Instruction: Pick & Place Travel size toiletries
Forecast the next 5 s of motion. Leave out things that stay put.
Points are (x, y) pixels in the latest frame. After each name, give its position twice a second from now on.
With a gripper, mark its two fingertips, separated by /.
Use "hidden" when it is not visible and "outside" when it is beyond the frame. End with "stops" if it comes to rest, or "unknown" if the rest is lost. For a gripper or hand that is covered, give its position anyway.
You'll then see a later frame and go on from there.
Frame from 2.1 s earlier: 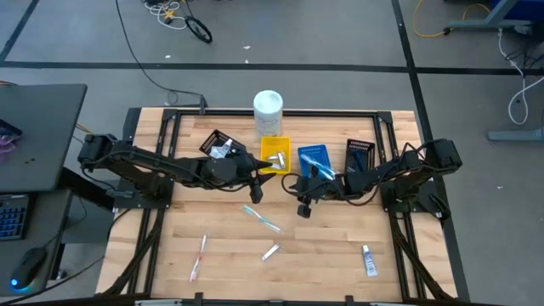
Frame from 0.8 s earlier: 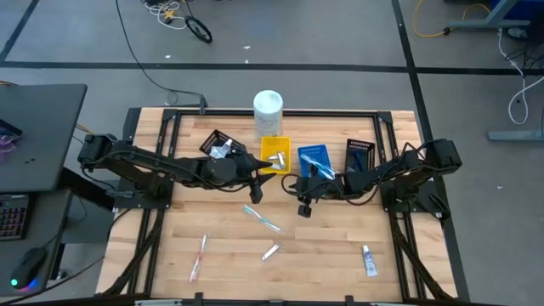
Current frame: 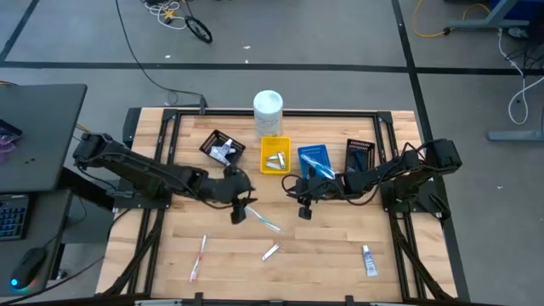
light blue wrapped toothbrush: (262, 218) (262, 218) (262, 218) (262, 218) (262, 218) (262, 218) (262, 218) (262, 218) (263, 218) (276, 205) (293, 188)
robot's left gripper: (256, 189)/(258, 198) (246, 194)/(249, 202) (246, 190)/(249, 199) (246, 188)/(249, 197) (246, 189)/(250, 197) (247, 190)/(250, 199) (252, 190)/(254, 200) stops
robot's right gripper: (287, 195)/(288, 191) (287, 204)/(288, 200) (292, 183)/(293, 178) (296, 199)/(296, 194) (279, 204)/(279, 199) (279, 204)/(279, 199) (279, 207)/(279, 202) (275, 215)/(276, 204) (266, 225)/(268, 214) (268, 219)/(269, 214) (281, 204)/(281, 203)

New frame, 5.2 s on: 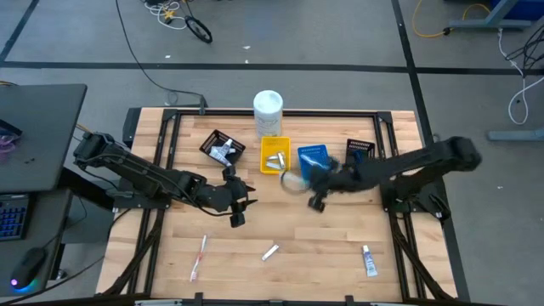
light blue wrapped toothbrush: (300, 181) (321, 162) (323, 159) (323, 160) hidden (322, 159) stops
small toothpaste tube: (369, 261) (369, 261) (369, 261) (369, 261) (369, 261) (369, 261) (369, 261) (369, 260) (371, 258) (324, 216) (293, 186)
robot's left gripper: (255, 190)/(257, 200) (255, 190)/(257, 200) (255, 190)/(257, 200) (255, 190)/(257, 200) (257, 190)/(259, 200) (261, 192)/(263, 202) (260, 192)/(263, 201) (259, 192)/(262, 202) (259, 192)/(261, 202) (262, 191)/(265, 201) (274, 189)/(277, 199)
robot's right gripper: (305, 186)/(305, 185) (330, 166)/(331, 166) (325, 162)/(327, 158) (310, 173)/(312, 168) (290, 210)/(289, 205) (288, 218)/(286, 210) (368, 248)/(374, 241) (365, 263)/(372, 258) (365, 254)/(371, 251) (330, 244)/(332, 241) (287, 181)/(288, 178)

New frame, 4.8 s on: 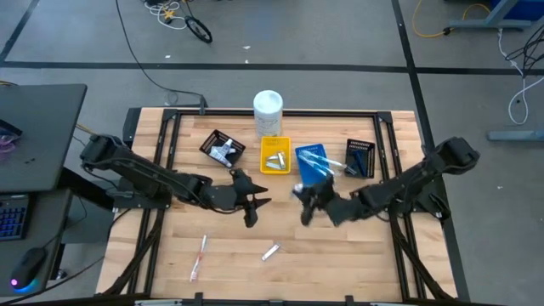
small toothpaste tube: (297, 190) (286, 180) (285, 179) (283, 177) (277, 171) (253, 150) (238, 143) hidden (237, 133) stops
robot's left gripper: (267, 191)/(270, 199) (277, 182)/(281, 191) (280, 178)/(284, 185) (282, 181)/(282, 182) (277, 177)/(277, 178) (256, 156)/(256, 156) (223, 148)/(223, 148) (216, 138)/(217, 142) (228, 134)/(231, 141) (236, 116)/(239, 124) (236, 121)/(238, 128)
robot's right gripper: (294, 193)/(296, 190) (284, 180)/(286, 177) (282, 179)/(284, 177) (283, 175)/(285, 173) (282, 178)/(285, 173) (291, 190)/(295, 185) (290, 182)/(294, 177) (290, 182)/(294, 176) (290, 182)/(294, 176) (291, 178)/(295, 172) (292, 168)/(296, 162)

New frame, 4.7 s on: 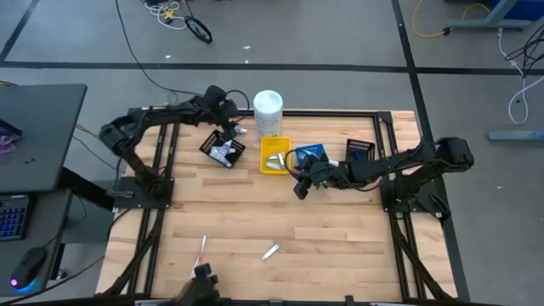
small toothpaste tube: (235, 129) (235, 129) (236, 129) (236, 129) (235, 125) (230, 138) (228, 151) hidden (228, 153) stops
robot's left gripper: (235, 118)/(238, 125) (236, 121)/(238, 128) (235, 128)/(237, 134) (235, 130)/(236, 132) (234, 124)/(234, 125) (227, 133)/(227, 134) (221, 144)/(222, 149) (231, 163)/(233, 170) (257, 193)/(259, 199) (272, 227)/(274, 234) (272, 240)/(275, 250)
robot's right gripper: (291, 174)/(295, 168) (292, 168)/(296, 162) (296, 170)/(300, 165) (294, 169)/(299, 164) (294, 169)/(299, 164) (294, 169)/(299, 164) (293, 172)/(298, 167) (294, 172)/(298, 167) (290, 183)/(292, 177) (288, 199)/(289, 192) (290, 222)/(290, 214)

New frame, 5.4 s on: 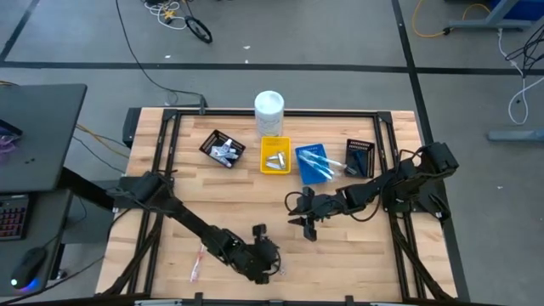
silver nail clipper: hidden hidden hidden hidden (271, 209) (275, 179) (278, 160) stops
robot's left gripper: (277, 247)/(278, 257) (276, 257)/(274, 268) (273, 259)/(271, 267) (271, 253)/(271, 256) (267, 209)/(268, 212) (272, 181)/(273, 184) (273, 161)/(274, 163) (274, 153)/(275, 155) (269, 156)/(272, 164) (239, 187)/(243, 195) (208, 236)/(216, 243)
robot's right gripper: (289, 222)/(289, 215) (286, 222)/(286, 215) (286, 222)/(286, 215) (291, 222)/(292, 215) (301, 224)/(302, 217) (301, 224)/(302, 217) (300, 224)/(300, 217) (296, 225)/(296, 218) (296, 225)/(295, 217) (284, 210)/(284, 202) (277, 224)/(276, 213)

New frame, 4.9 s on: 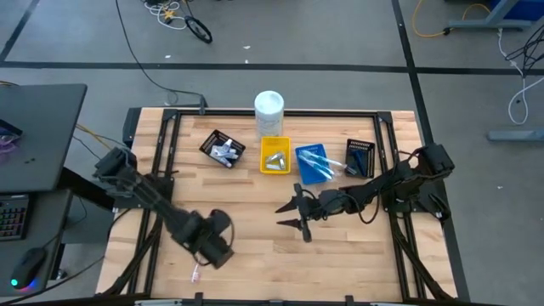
pink wrapped toothbrush: (199, 258) hidden hidden hidden (244, 231) (285, 204) (291, 196) (302, 188) (313, 180) (322, 172) (323, 162)
robot's left gripper: (214, 233)/(221, 241) (200, 249)/(210, 254) (193, 245)/(202, 250) (204, 243)/(205, 243) (248, 223)/(249, 224) (289, 201)/(289, 203) (294, 193)/(295, 195) (294, 195)/(295, 197) (287, 196)/(289, 202) (282, 193)/(286, 202) (282, 193)/(287, 202)
robot's right gripper: (278, 222)/(276, 212) (280, 232)/(277, 220) (279, 227)/(276, 215) (279, 227)/(276, 214) (278, 227)/(275, 214) (277, 224)/(274, 211) (274, 202)/(276, 194) (277, 199)/(277, 198) (282, 195)/(282, 194) (312, 166)/(313, 165) (319, 156)/(320, 155)

